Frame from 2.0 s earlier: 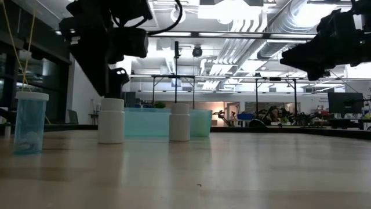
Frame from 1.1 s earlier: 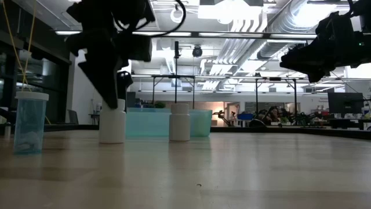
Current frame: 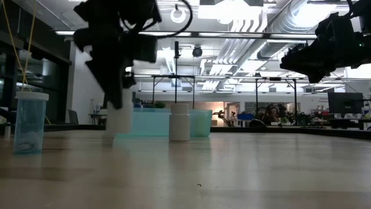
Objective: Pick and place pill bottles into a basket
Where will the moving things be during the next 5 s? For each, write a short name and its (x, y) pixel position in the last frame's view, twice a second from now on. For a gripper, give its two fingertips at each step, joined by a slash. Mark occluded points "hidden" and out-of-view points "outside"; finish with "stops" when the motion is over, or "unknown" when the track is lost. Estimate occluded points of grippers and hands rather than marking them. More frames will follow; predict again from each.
white pill bottle: (120, 111) (147, 85) (164, 73) (165, 83) (172, 106) (172, 116) hidden hidden hidden hidden hidden
robot's left gripper: (127, 114)/(120, 108) (151, 83)/(149, 78) (167, 73)/(169, 69) (165, 84)/(169, 82) (171, 103)/(175, 103) (169, 114)/(173, 113) (170, 115)/(175, 115) (168, 114)/(175, 114) (168, 96)/(173, 93) (189, 68)/(192, 61) (198, 57)/(197, 46)

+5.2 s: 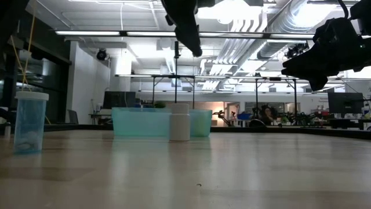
robot's left gripper: (199, 55)/(197, 45) (203, 53)/(202, 42) (205, 53)/(204, 41) (205, 52)/(205, 38) (207, 49)/(206, 34) (212, 46)/(212, 27) (216, 36)/(214, 14) (202, 63)/(197, 52) (188, 98)/(186, 95) (180, 114)/(177, 112) (183, 114)/(180, 111)

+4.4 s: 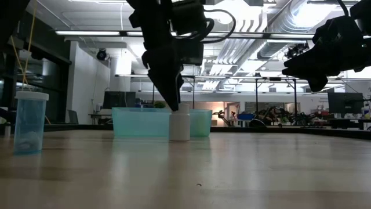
white pill bottle: (180, 122) (180, 122) (180, 122) (180, 122) (180, 122) (182, 104) (181, 90) (180, 88) (177, 97) (172, 105) (174, 108)
robot's left gripper: (179, 113)/(176, 111) (183, 113)/(180, 111) (182, 113)/(180, 111) (182, 113)/(180, 112) (182, 113)/(180, 112) (182, 104)/(180, 101) (188, 75)/(187, 72) (178, 83)/(179, 81) (177, 90)/(179, 88) (173, 102)/(174, 100) (175, 102)/(177, 101)

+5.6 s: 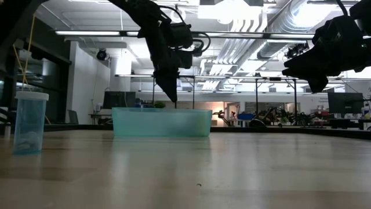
robot's left gripper: (175, 102)/(176, 101) (170, 103)/(171, 103) (170, 94)/(171, 91) (175, 71)/(169, 62) (145, 67)/(125, 52) (121, 57)/(92, 31) (91, 58)/(37, 26) (69, 96)/(9, 75) (64, 126)/(2, 115) (58, 135)/outside (67, 137)/(6, 130)

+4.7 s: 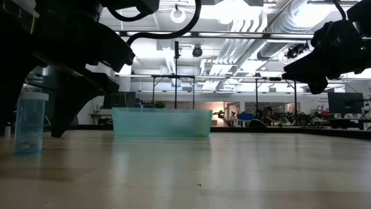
translucent blue pill bottle: (30, 122) (30, 122) (30, 122) (32, 122) (32, 120) (50, 111) (99, 92) (149, 73) (162, 78) (161, 93) (158, 113)
robot's left gripper: (59, 136)/outside (66, 137)/(5, 130) (63, 136)/outside (55, 135)/(12, 130) (48, 134)/(19, 131) (56, 123)/(30, 119) (108, 100)/(95, 95) (156, 82)/(150, 77) (164, 87)/(162, 85) (162, 96)/(162, 95) (156, 115)/(157, 114)

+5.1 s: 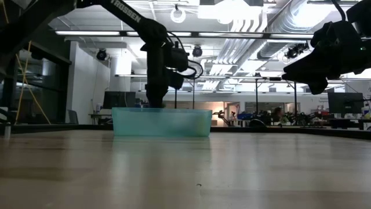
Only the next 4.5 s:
robot's left gripper: (157, 116)/(157, 116) (160, 117)/(160, 117) (156, 117)/(156, 117) (156, 117)/(156, 117) (156, 117)/(156, 117) (156, 117)/(156, 117) (156, 117)/(156, 117) (155, 107)/(155, 107) (195, 59)/(197, 54) outside

